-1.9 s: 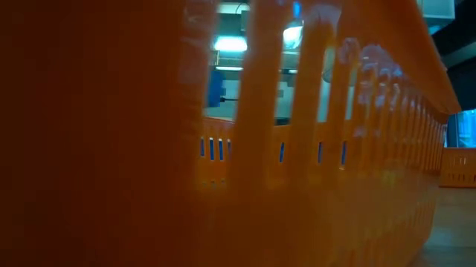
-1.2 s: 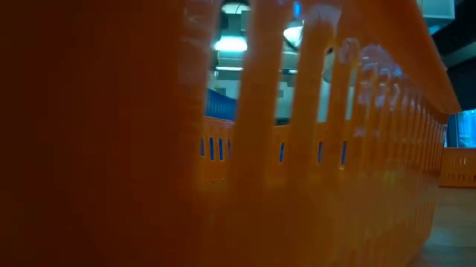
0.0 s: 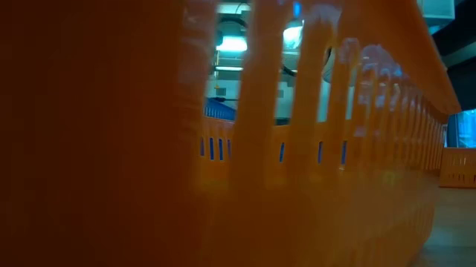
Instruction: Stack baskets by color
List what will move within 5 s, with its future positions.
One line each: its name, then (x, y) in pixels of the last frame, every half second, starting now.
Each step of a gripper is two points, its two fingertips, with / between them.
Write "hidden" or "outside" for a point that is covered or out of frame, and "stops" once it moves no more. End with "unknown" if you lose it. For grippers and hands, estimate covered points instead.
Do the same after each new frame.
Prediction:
blue slotted basket: (210, 119) (219, 154) stops
blue slotted basket: (315, 158) (315, 158) (315, 158) (315, 158) (315, 158) (315, 158) (315, 158) (303, 144) (284, 121) (267, 103) (265, 103)
left gripper: (178, 104)/(186, 101) (171, 119)/(190, 115) outside outside outside outside outside outside outside outside outside
right gripper: outside outside outside outside (344, 119)/(364, 119) (341, 126)/(362, 127) (338, 147)/(354, 148) (323, 145)/(333, 146) (298, 122)/(306, 124) (279, 105)/(284, 107) (278, 105)/(283, 107)

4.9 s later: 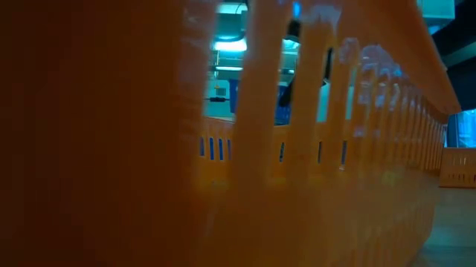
blue slotted basket: (266, 103) (262, 101) (240, 86) (233, 110) (229, 126) (224, 142) (219, 150) stops
right gripper: (278, 105)/(283, 107) (278, 105)/(283, 106) (272, 94)/(278, 96) (268, 116)/(274, 118) (266, 129)/(272, 131) (264, 138)/(272, 141) (263, 124)/(281, 128) (268, 80)/(290, 83) outside outside (327, 61)/(342, 63)

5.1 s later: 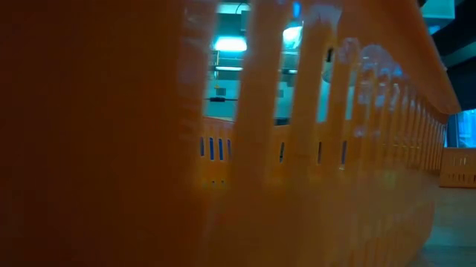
orange slotted basket: (223, 137) (223, 137) (223, 137) (221, 139) (217, 141) stops
left gripper: outside outside outside outside (97, 14)/(123, 4) (97, 16)/(126, 4) (104, 12)/(130, 2) (110, 28)/(141, 15) (109, 70)/(141, 53) (111, 91)/(140, 80) (115, 95)/(138, 86)
right gripper: (327, 61)/(342, 63) (320, 116)/(338, 122) (316, 130)/(335, 135) (313, 140)/(333, 144) (312, 147)/(332, 150) (306, 135)/(327, 141) outside outside outside outside outside

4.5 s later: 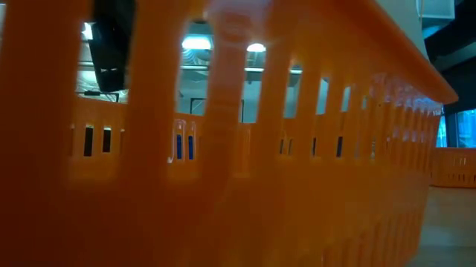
orange slotted basket: (211, 141) (214, 140) (218, 140) (221, 139) (178, 126) (166, 74) (172, 58) (190, 66) (209, 74) (220, 88) (221, 93)
left gripper: (111, 91)/(140, 80) (115, 95)/(138, 86) (119, 99)/(137, 91) (123, 102)/(135, 96) (85, 89)/(100, 85) (112, 48)/(124, 44) (136, 40)/(146, 36) (157, 54)/(166, 50) (179, 69)/(185, 64) (187, 88)/(196, 82) (193, 91)/(203, 87)
right gripper: outside outside outside outside outside outside outside outside (306, 4)/(311, 6) (295, 23)/(299, 27) (273, 40)/(277, 45)

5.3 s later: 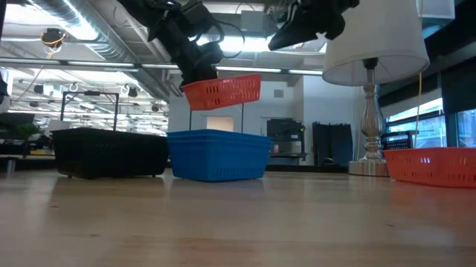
orange slotted basket: (222, 92) (223, 93) (228, 94) (237, 86) (241, 84) (244, 82) (243, 82) (245, 79) (248, 76) (255, 83) (262, 91)
left gripper: (196, 89)/(206, 85) (201, 89)/(209, 85) (213, 89)/(217, 83) (225, 83)/(229, 76) (228, 79)/(231, 73) (228, 77)/(231, 71) (228, 77)/(232, 71) (231, 73)/(235, 67) (232, 65)/(237, 60) (229, 48)/(234, 43) (227, 30)/(232, 25)
right gripper: (268, 47)/(271, 50) (263, 50)/(266, 53) (260, 55)/(264, 59) (259, 59)/(266, 65) (260, 61)/(266, 68) (261, 63)/(266, 69) (261, 63)/(266, 69) (260, 62)/(265, 67) (263, 65)/(268, 67) (264, 66)/(268, 69) (265, 68)/(269, 71)

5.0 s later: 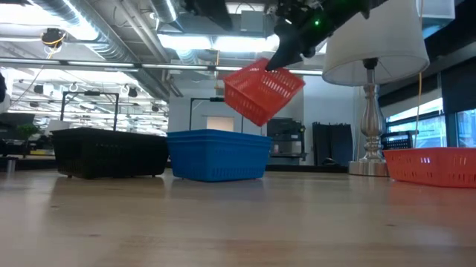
orange slotted basket: (262, 91) (248, 101) (242, 110) (248, 119) (254, 125) (261, 129) (267, 133) (270, 127) (270, 116) stops
orange slotted basket: hidden hidden hidden hidden (251, 159) (254, 156) (257, 153) (259, 155) (260, 161) stops
left gripper: (227, 30)/(232, 25) (214, 29)/(219, 24) (207, 28)/(211, 24) (206, 28)/(211, 24) (205, 31)/(209, 27) (202, 37)/(206, 33) (199, 44)/(203, 40) (196, 49)/(200, 45) (192, 52)/(196, 49) stops
right gripper: (265, 68)/(269, 71) (255, 81)/(259, 84) (249, 91)/(253, 94) (248, 97)/(252, 100) (247, 101)/(251, 104) (247, 104)/(251, 107) (246, 107)/(250, 110) (246, 102)/(250, 105) (245, 90)/(249, 93) stops

